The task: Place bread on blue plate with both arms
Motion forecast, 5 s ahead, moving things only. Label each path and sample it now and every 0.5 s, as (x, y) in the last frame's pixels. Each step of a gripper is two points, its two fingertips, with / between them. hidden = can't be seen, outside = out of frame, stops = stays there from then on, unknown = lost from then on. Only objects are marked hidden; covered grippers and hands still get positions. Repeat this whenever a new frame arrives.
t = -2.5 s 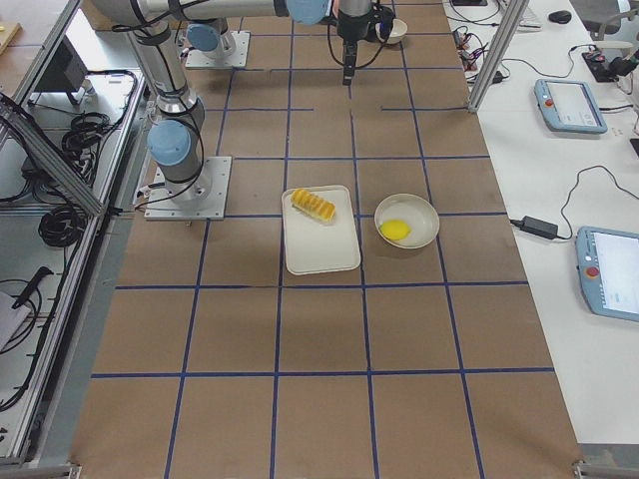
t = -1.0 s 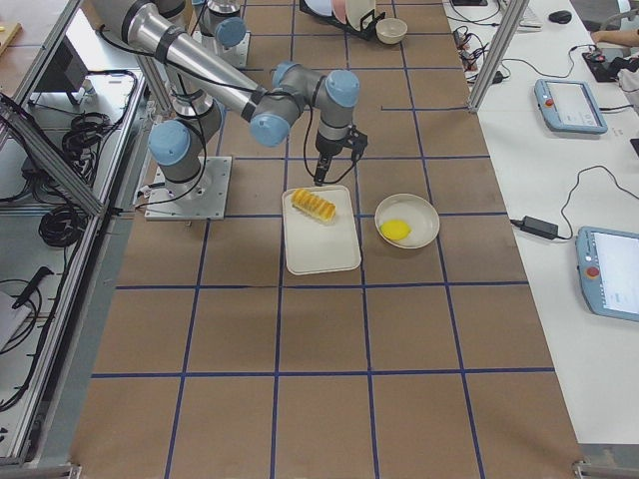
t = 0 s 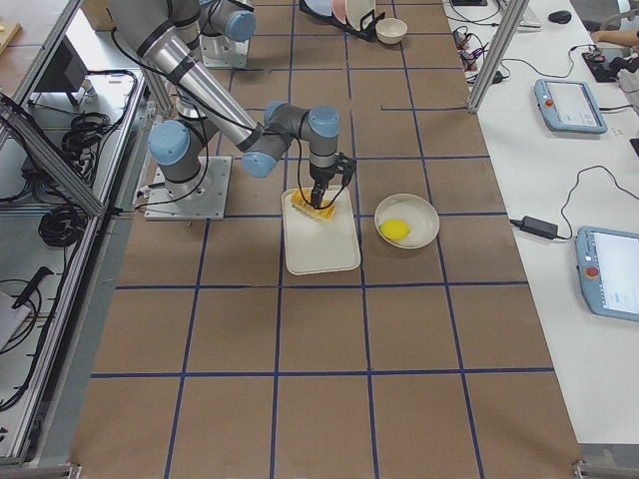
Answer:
yellow ridged bread: (313, 205) (314, 204) (314, 197) (315, 191) (319, 164) (330, 120) (332, 95) (329, 89) (326, 89) stops
blue plate: (318, 3) (318, 3) (318, 3) (318, 3) (318, 3) (318, 3) hidden hidden hidden (363, 28) (361, 50)
left gripper: (315, 209)/(318, 202) (316, 211)/(320, 204) (318, 204)/(321, 197) (320, 197)/(322, 191) (326, 170)/(328, 164) (339, 126)/(340, 120) (341, 100)/(342, 94) (338, 93)/(339, 87) (335, 93)/(336, 87) stops
right gripper: outside outside outside outside outside outside outside outside outside (357, 13)/(360, 10) (356, 34)/(358, 31)

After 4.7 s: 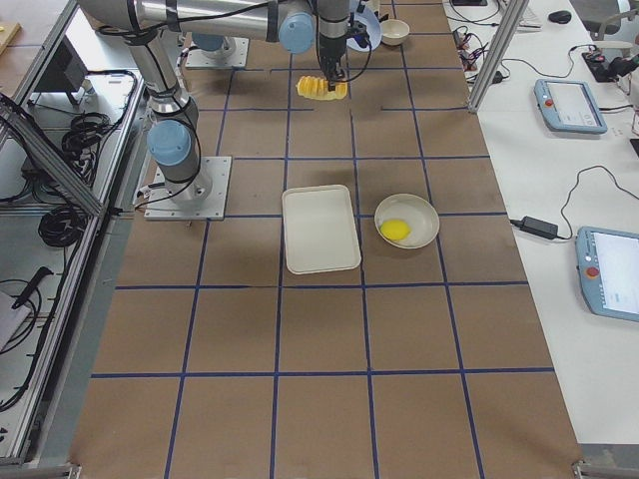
yellow ridged bread: (323, 89) (322, 93) (321, 97) (327, 93) (336, 92) (348, 94) (355, 96) (354, 101) (354, 105) stops
blue plate: (363, 28) (359, 66) (354, 104) stops
left gripper: (332, 92)/(332, 86) (331, 95)/(331, 89) (331, 99)/(330, 93) (336, 95)/(335, 89) (345, 94)/(343, 88) (357, 96)/(354, 90) (364, 98)/(361, 92) (363, 103)/(360, 96) (363, 107)/(360, 100) (354, 108)/(352, 101) (342, 108)/(342, 101)
right gripper: (357, 13)/(360, 10) (354, 51)/(356, 47) (351, 88)/(351, 84) (349, 74)/(349, 68) (347, 64)/(347, 58) outside outside outside outside outside outside

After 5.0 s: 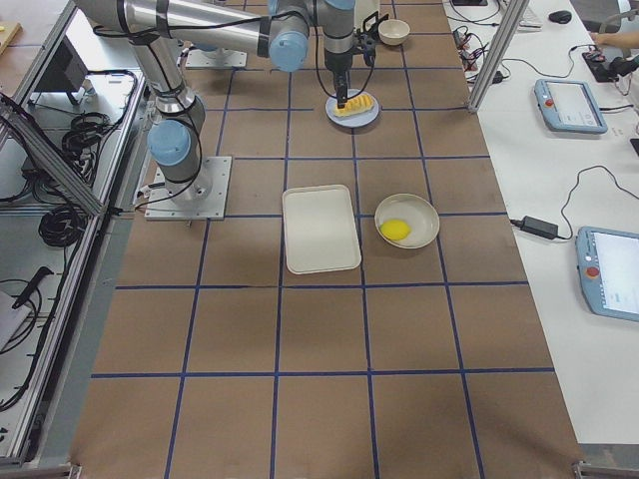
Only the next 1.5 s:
left gripper: (341, 108)/(341, 101) (334, 100)/(334, 93) (327, 92)/(327, 86) (323, 87)/(323, 81)

